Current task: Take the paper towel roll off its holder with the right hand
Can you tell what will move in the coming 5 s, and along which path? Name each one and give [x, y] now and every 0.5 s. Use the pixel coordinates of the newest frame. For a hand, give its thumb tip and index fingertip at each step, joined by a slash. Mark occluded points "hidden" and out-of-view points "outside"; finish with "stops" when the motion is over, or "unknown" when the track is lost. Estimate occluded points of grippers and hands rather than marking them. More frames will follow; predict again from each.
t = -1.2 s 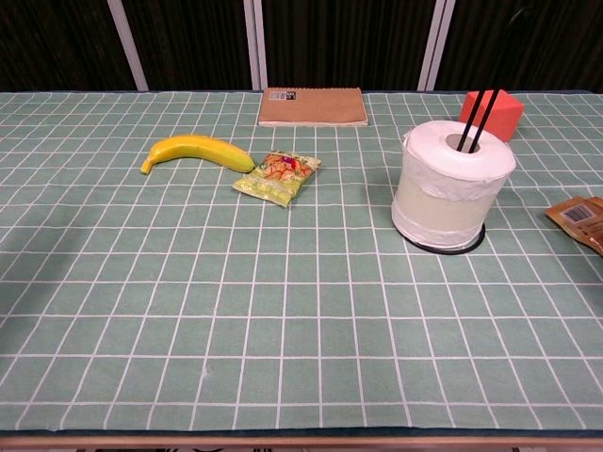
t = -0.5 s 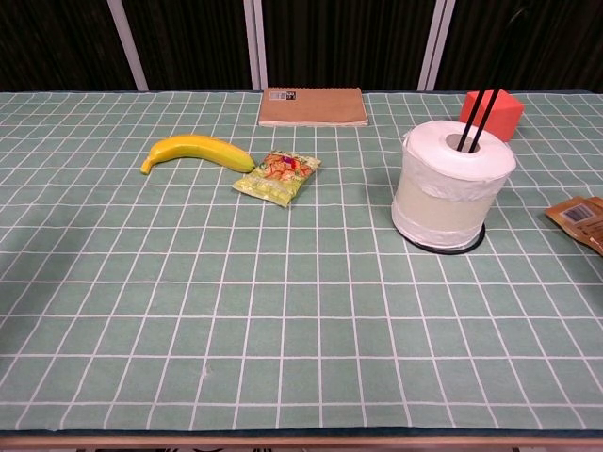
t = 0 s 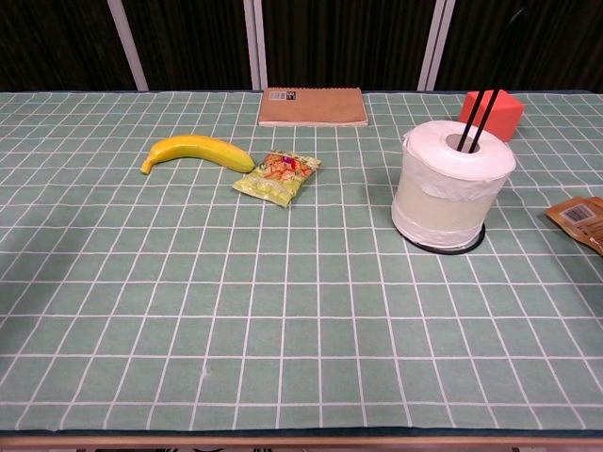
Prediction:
white paper towel roll: [450, 185] [450, 185] [450, 185] [450, 185] [445, 182] [441, 172] [449, 138] [501, 11] hidden hidden [555, 178]
black wire towel holder: [464, 146] [464, 146] [464, 146] [464, 146] [459, 143] [452, 135] stops
right robot hand: outside [600, 193]/[601, 142] [495, 205]/[514, 144] [448, 209]/[464, 147] [433, 205]/[447, 151] [428, 190]/[441, 140] [436, 157]/[452, 105] [504, 6]/[514, 0] outside outside outside

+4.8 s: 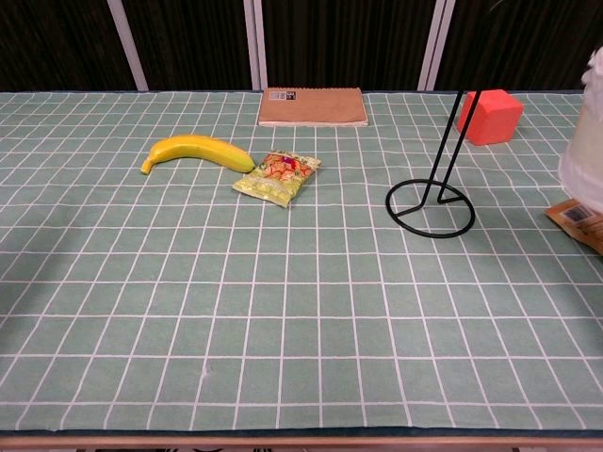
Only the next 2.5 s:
white paper towel roll: [599, 137] [488, 241] [427, 241] [408, 253] [414, 255] [414, 255]
right robot hand: outside [500, 277]/[509, 192] [431, 274]/[442, 198] [429, 281]/[434, 196] [503, 256]/[476, 151] outside

